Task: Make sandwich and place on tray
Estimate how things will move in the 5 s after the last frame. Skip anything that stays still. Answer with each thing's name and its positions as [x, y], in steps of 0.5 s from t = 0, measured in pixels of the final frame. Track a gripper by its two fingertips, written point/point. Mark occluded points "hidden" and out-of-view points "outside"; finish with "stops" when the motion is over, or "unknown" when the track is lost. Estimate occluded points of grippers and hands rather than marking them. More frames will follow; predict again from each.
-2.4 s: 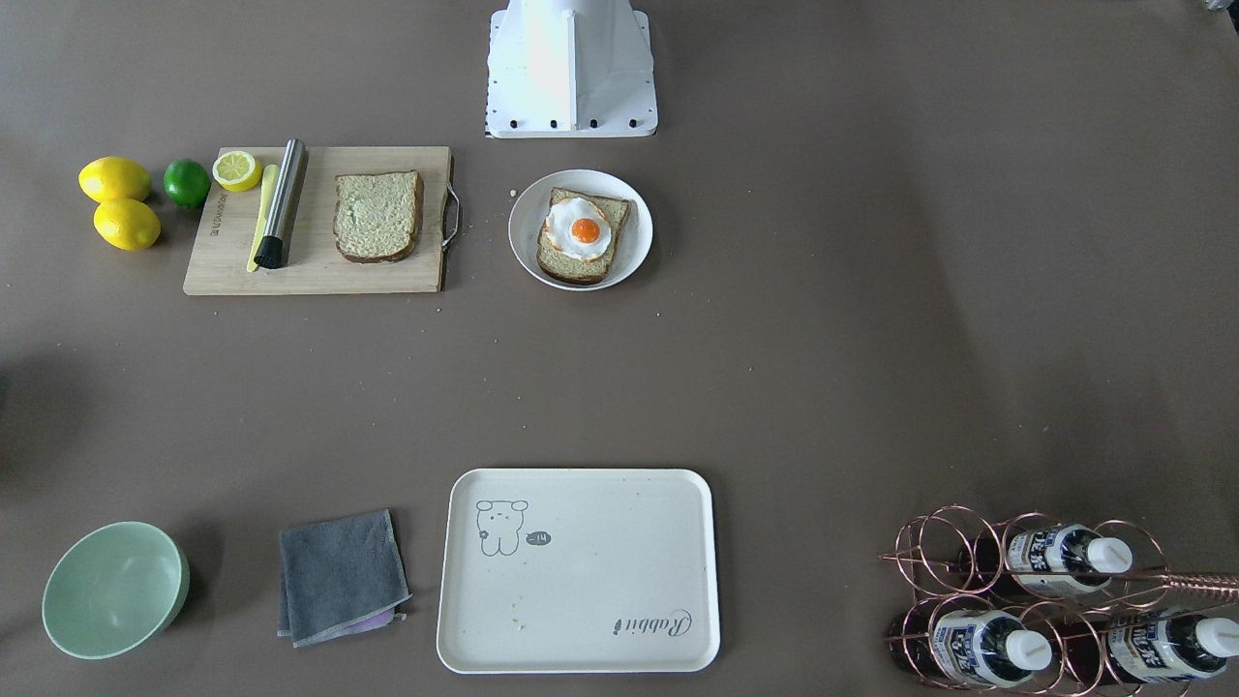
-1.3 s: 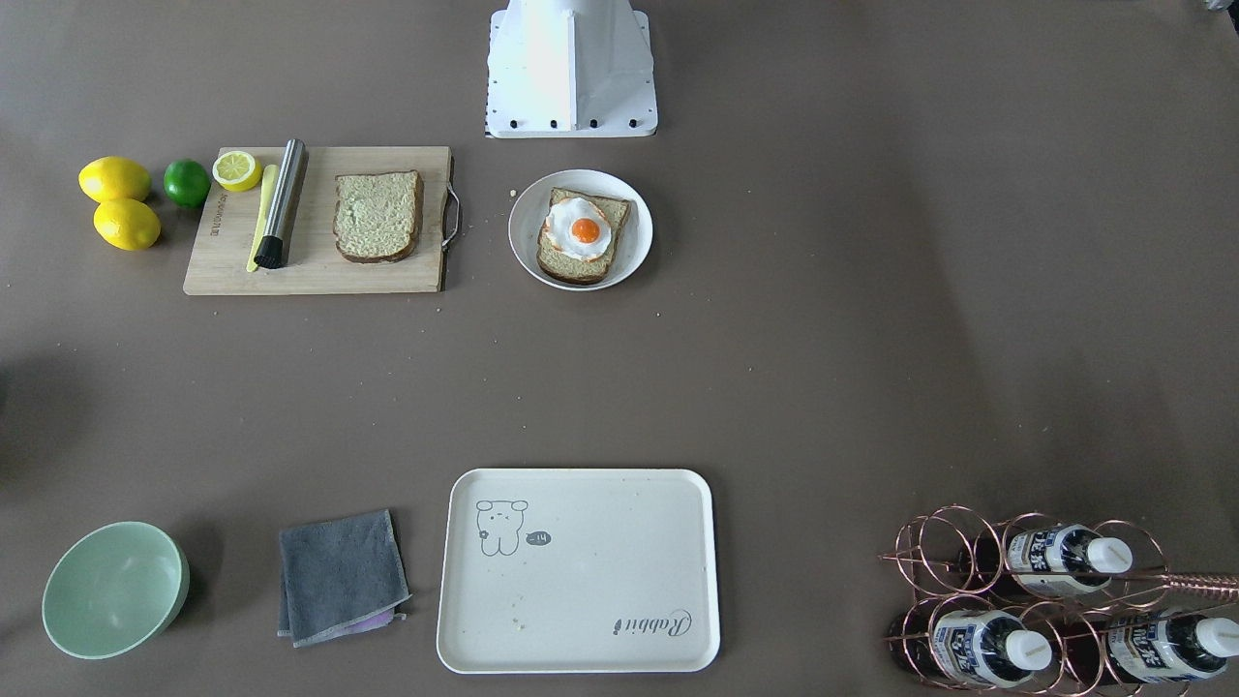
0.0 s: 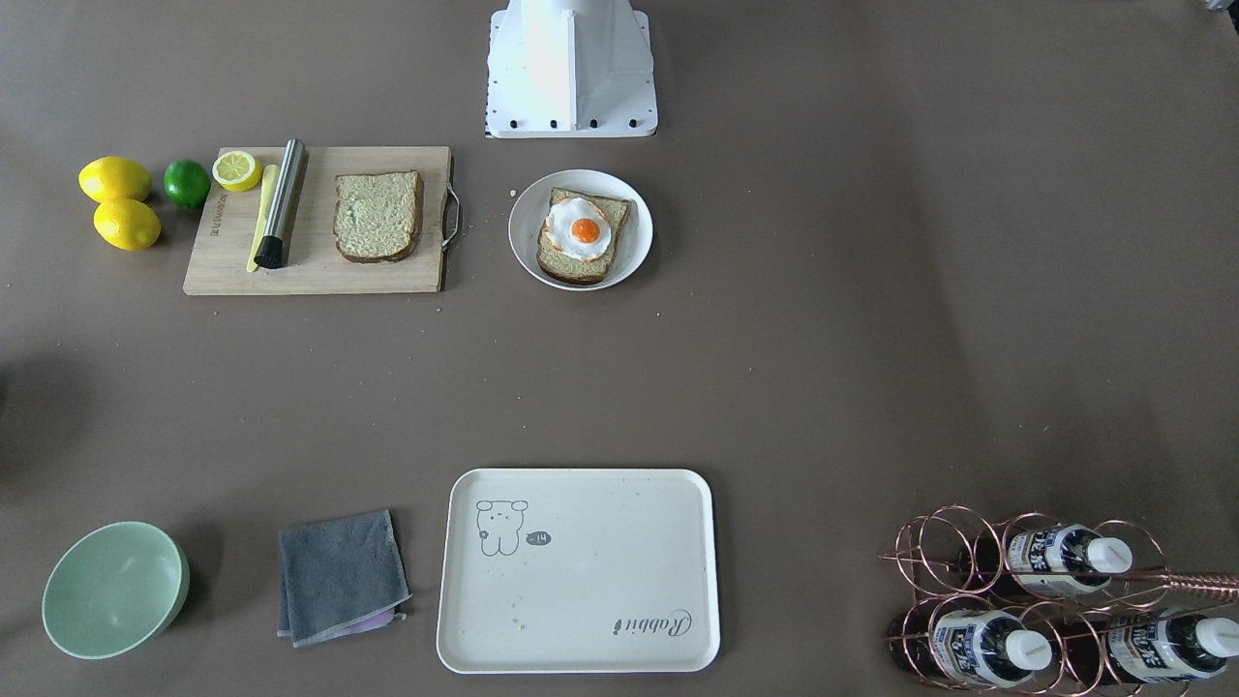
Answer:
robot's left gripper: outside/[1225, 236] outside/[1237, 267] outside/[1225, 275] [1166, 325]/[1092, 304] [975, 319]/[912, 304] [824, 299]/[764, 286] [775, 285]/[715, 270] [764, 282]/[703, 266] stops
robot's right gripper: outside outside outside outside [193, 266]/[112, 279] [330, 241]/[258, 249] [357, 196]/[295, 206] [362, 175]/[306, 184] [354, 174]/[326, 178] stops

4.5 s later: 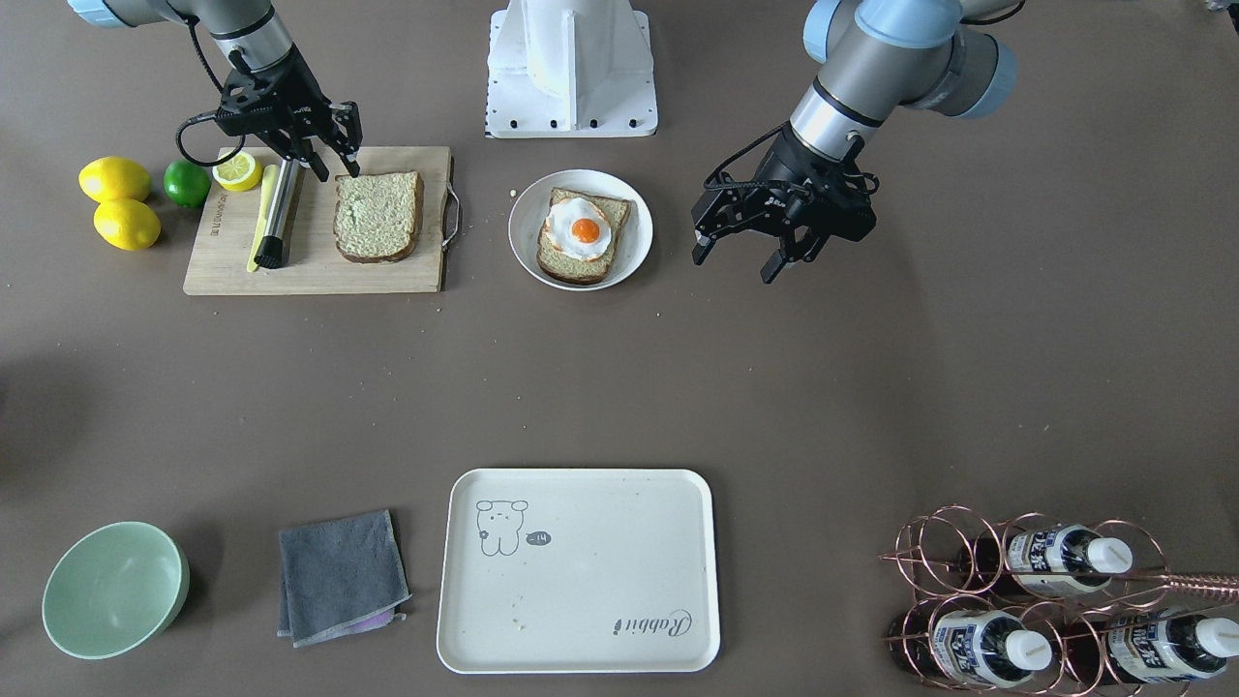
plain bread slice: [378, 215] [379, 216] [380, 217] [381, 219] [387, 210] [440, 205] [535, 203] [560, 208] [580, 214] [585, 222] [585, 224]
robot's right gripper: [357, 175]/[328, 179] [358, 179]/[329, 183] [364, 183]/[340, 187] [358, 186]/[353, 187] [359, 177]/[354, 178] [398, 160]/[393, 161] [511, 155]/[507, 155] [549, 163]/[544, 163] [561, 164]/[557, 165] [567, 175]/[563, 175] [570, 179]/[548, 181]

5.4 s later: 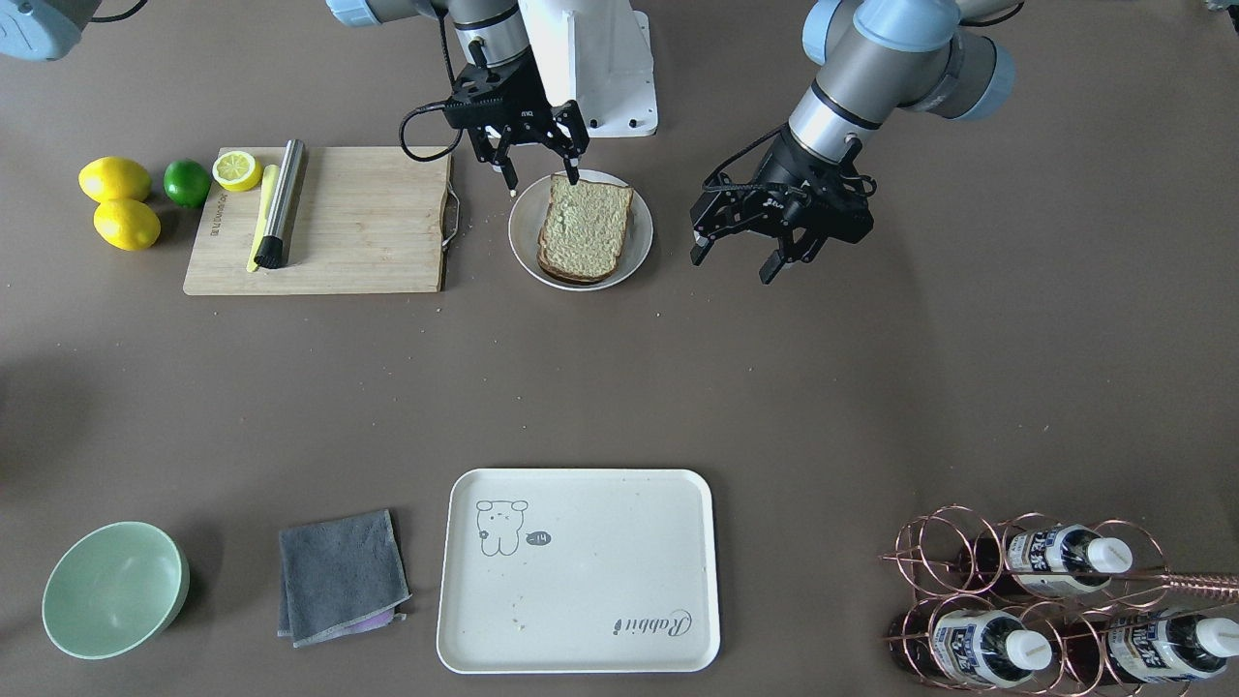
plain bread slice: [585, 227] [585, 227] [585, 227] [585, 227] [585, 227] [585, 227] [583, 227] [578, 228] [582, 243] [589, 260] [591, 312]
round white plate: [581, 230] [581, 230] [581, 230] [581, 230] [581, 230] [581, 230] [581, 230] [576, 230] [580, 244] [587, 260] [590, 311]
bread slice with egg: [583, 234] [583, 234] [583, 234] [583, 234] [583, 234] [583, 234] [583, 234] [578, 236] [582, 250] [587, 266] [589, 316]
robot's left gripper: [757, 277]/[697, 260] [746, 269]/[687, 254] [723, 255]/[667, 243] [703, 241]/[649, 230] [690, 236]/[637, 225] [665, 232]/[641, 227] [653, 233]/[631, 229] [642, 238]/[628, 235] [637, 240]/[636, 239] [657, 263]/[656, 262] [682, 338]/[681, 338]
robot's right gripper: [573, 184]/[523, 187] [483, 244]/[415, 244] [303, 295]/[215, 303] [91, 267]/outside [31, 257]/outside [21, 254]/outside [17, 255]/outside [14, 257]/outside [10, 255]/outside outside outside

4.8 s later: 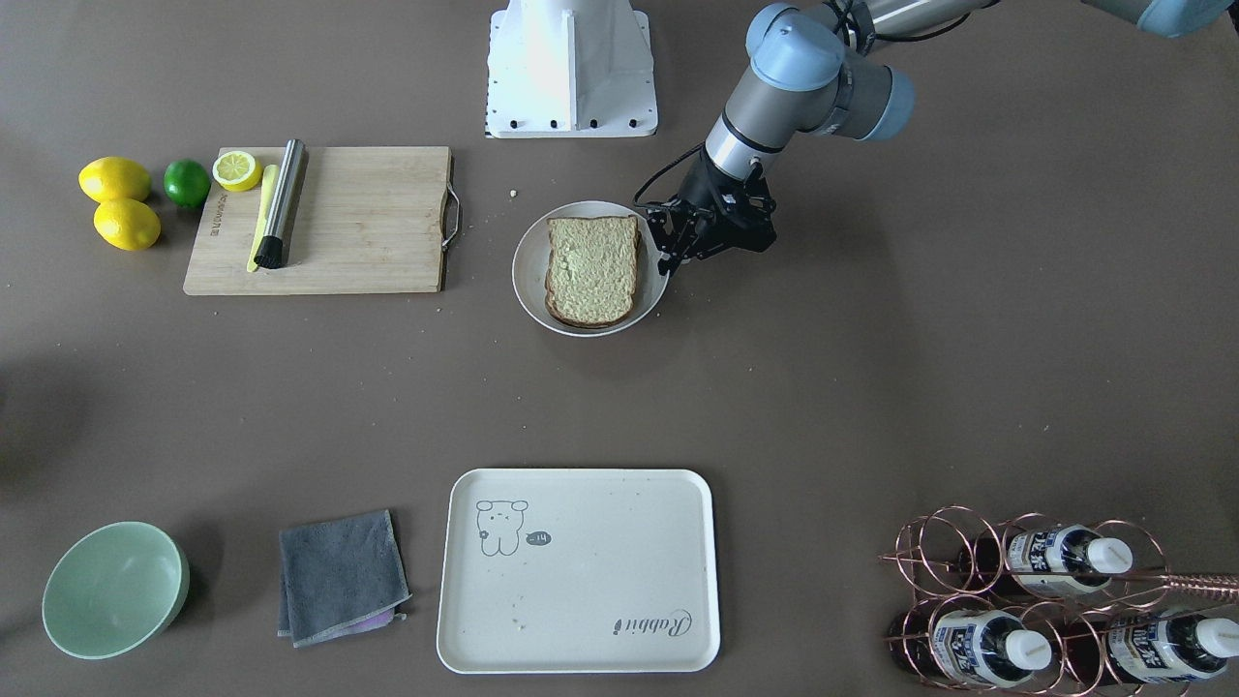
plain bread slice: [592, 269] [589, 366] [586, 462] [583, 558] [578, 566] [573, 574] stops
round white plate: [591, 269] [589, 363] [588, 457] [586, 550] [577, 554] [567, 558] stops
bread slice with egg: [591, 275] [588, 369] [585, 463] [583, 556] [574, 561] [566, 565] stops
robot's left gripper: [675, 295]/[674, 295] [695, 398]/[693, 397] [693, 494]/[691, 494] [668, 532]/[666, 532] [648, 532]/[646, 532] [665, 541]/[646, 540] [726, 527]/[649, 522] [785, 399]/[712, 390] [918, 310]/[850, 294] [1128, 276]/[1055, 254] outside/[1210, 234]

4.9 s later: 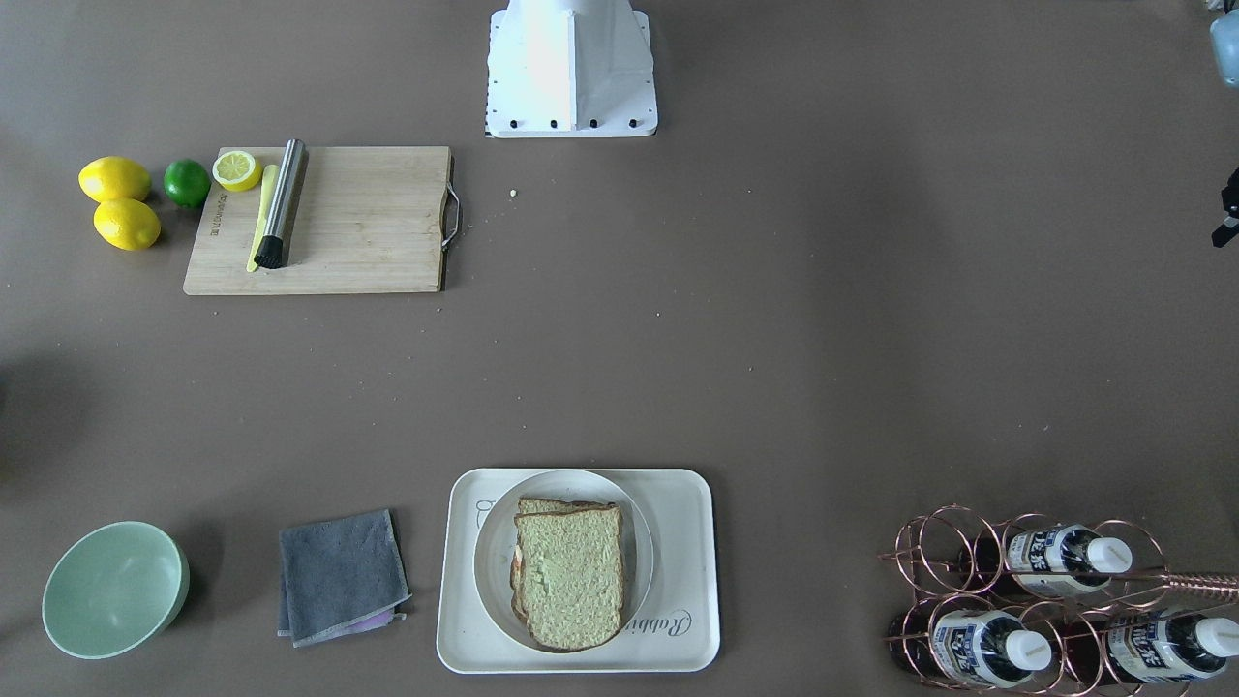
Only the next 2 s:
robot's left gripper: outside/[1193, 239] outside outside stops

